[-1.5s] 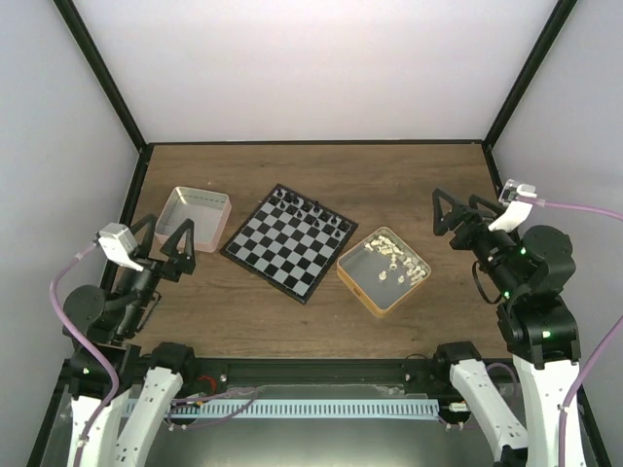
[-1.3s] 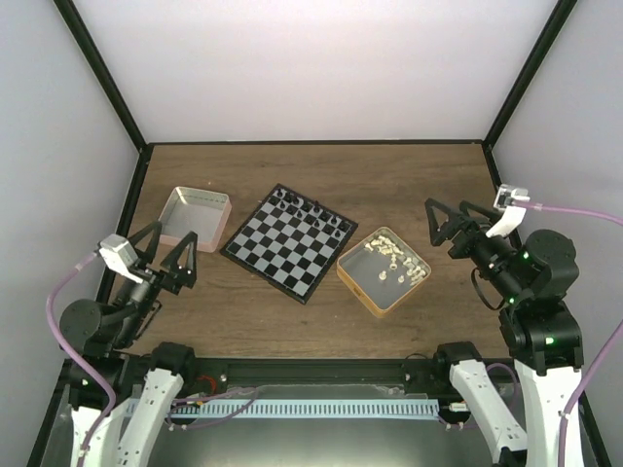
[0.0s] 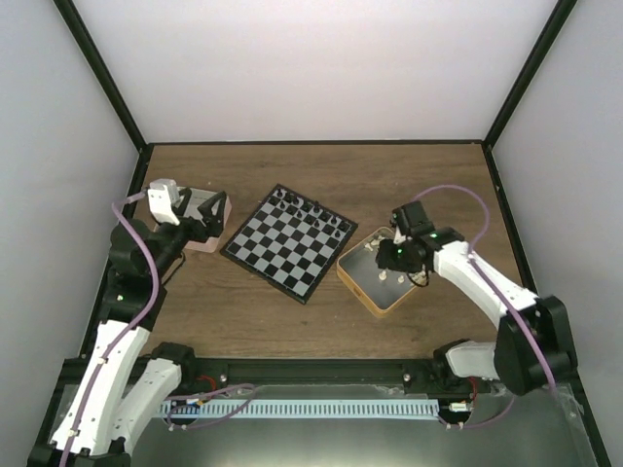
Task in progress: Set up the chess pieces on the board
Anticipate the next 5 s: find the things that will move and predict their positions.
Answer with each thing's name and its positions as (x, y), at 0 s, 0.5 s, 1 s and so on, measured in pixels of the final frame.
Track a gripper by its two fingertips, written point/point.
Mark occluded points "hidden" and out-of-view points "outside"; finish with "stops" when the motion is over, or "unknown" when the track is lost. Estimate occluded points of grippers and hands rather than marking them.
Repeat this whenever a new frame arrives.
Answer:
white chess piece: (383, 275) (383, 275) (383, 275) hidden hidden hidden hidden (282, 275) stops
robot's left gripper: (190, 189)/(224, 193) (191, 178)/(226, 183) (188, 179)/(224, 185) (185, 179)/(221, 185) (174, 181)/(212, 184) (165, 182)/(203, 181) stops
robot's right gripper: (377, 259)/(393, 262) (380, 270)/(389, 271) (382, 270)/(385, 271) (362, 242)/(365, 243) (296, 248)/(299, 248) (283, 264)/(286, 263) (279, 271)/(282, 271) (271, 269)/(282, 265) (328, 226)/(341, 226) (385, 249)/(402, 254) (388, 256)/(399, 260)

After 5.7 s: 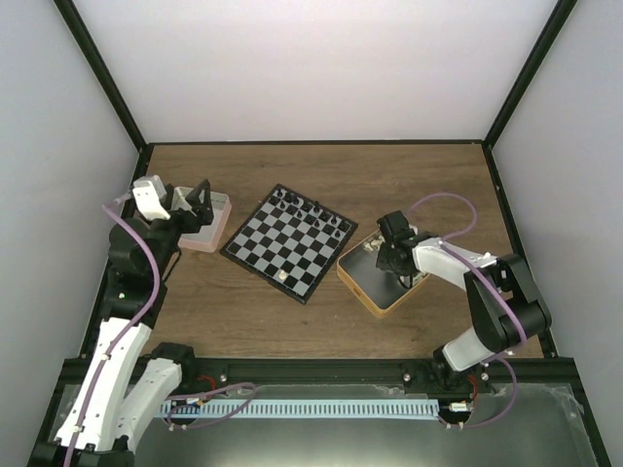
tall white chess piece: hidden hidden (342, 232) (331, 238) (328, 241) (325, 244) hidden hidden hidden hidden hidden
robot's left gripper: (172, 185)/(207, 181) (206, 186)/(234, 185) (272, 213)/(292, 209) (316, 229)/(322, 227) (321, 238)/(325, 237) (322, 239)/(324, 238) (314, 232)/(316, 232) (261, 232)/(263, 232) (266, 250)/(268, 250) (268, 258)/(270, 258) (269, 260)/(272, 260)
robot's right gripper: (389, 262)/(396, 264) (374, 243)/(380, 244) (338, 248)/(341, 245) (329, 248)/(332, 243) (326, 252)/(329, 247) (323, 253)/(326, 249) (323, 253)/(334, 239) (339, 236)/(357, 232) stops

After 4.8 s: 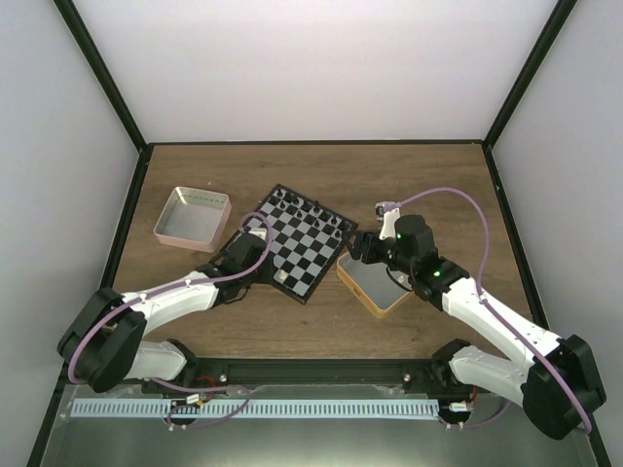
robot's left gripper: (268, 261)/(270, 261) (269, 261)/(274, 261) (261, 250)/(281, 251) (258, 245)/(278, 245) (234, 191)/(261, 194) (230, 192)/(259, 198) stops
robot's right gripper: (342, 235)/(361, 234) (342, 235)/(362, 234) (343, 234)/(363, 233) (356, 236)/(376, 239) (384, 242)/(399, 247) (386, 251)/(401, 256) (388, 246)/(403, 252) (386, 247)/(395, 251) (384, 250)/(392, 253) (381, 248)/(390, 251) (373, 243)/(381, 245)

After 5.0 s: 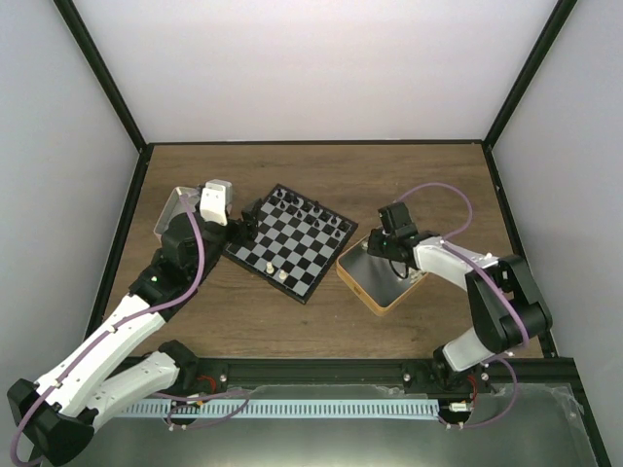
white chess piece: hidden hidden hidden hidden hidden hidden (340, 232) (328, 238) (326, 240) hidden hidden
robot's left gripper: (231, 194)/(260, 200) (232, 194)/(261, 200) (232, 194)/(262, 201) (233, 194)/(262, 201) (234, 195)/(263, 201) (257, 202)/(284, 210) (312, 230)/(326, 227) (324, 234)/(330, 229) (325, 237)/(330, 234) (326, 239)/(327, 238) (316, 236)/(316, 236)
robot's right gripper: (373, 243)/(381, 244) (372, 246)/(381, 247) (370, 252)/(382, 253) (375, 258)/(387, 259) (377, 260)/(383, 260) (369, 240)/(375, 241) (336, 238)/(340, 235) (327, 243)/(330, 240) (325, 246)/(328, 243) (324, 246)/(327, 242) (326, 240)/(338, 233)

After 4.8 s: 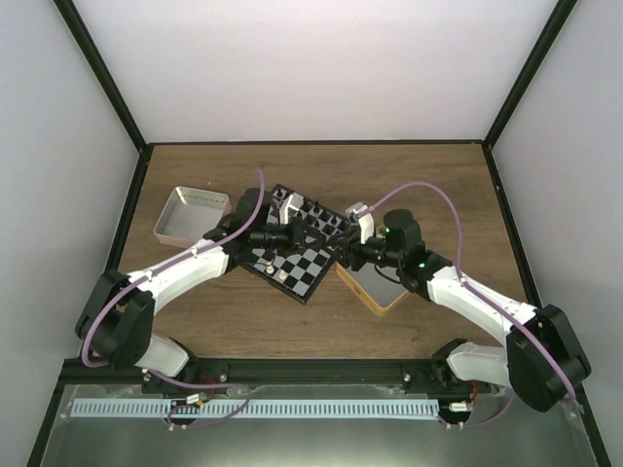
robot's left gripper: (324, 238)/(325, 238) (266, 230)/(267, 230) (241, 239)/(242, 239) (241, 245)/(242, 245) (241, 246)/(242, 246) (234, 247)/(247, 244) (227, 217)/(246, 213) (231, 213)/(251, 209) (234, 213)/(254, 210) stops
robot's right gripper: (322, 246)/(331, 239) (341, 228)/(357, 224) (343, 231)/(359, 229) (344, 232)/(360, 230) (344, 232)/(360, 231) (345, 234)/(361, 232) (370, 243)/(386, 248) (373, 248)/(386, 253) (379, 253)/(390, 257) stops

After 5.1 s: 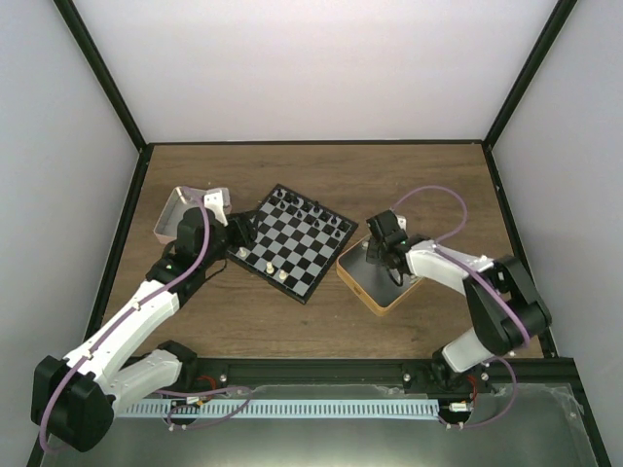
white chess piece: hidden hidden (318, 235) hidden hidden hidden hidden hidden hidden hidden (233, 247)
robot's left gripper: (240, 214)/(259, 212) (285, 213)/(296, 215) (309, 222)/(312, 222) (320, 234)/(321, 234) (321, 236)/(321, 236) (274, 214)/(276, 213) (227, 227)/(229, 226) (228, 239)/(231, 238) (232, 241)/(234, 240) (231, 242)/(235, 241) (224, 241)/(234, 237)
robot's right gripper: (378, 251)/(385, 252) (342, 219)/(347, 218) (322, 241)/(323, 237) (320, 243)/(321, 239) (319, 245)/(322, 237) (330, 229)/(348, 219) (338, 228)/(359, 221) stops

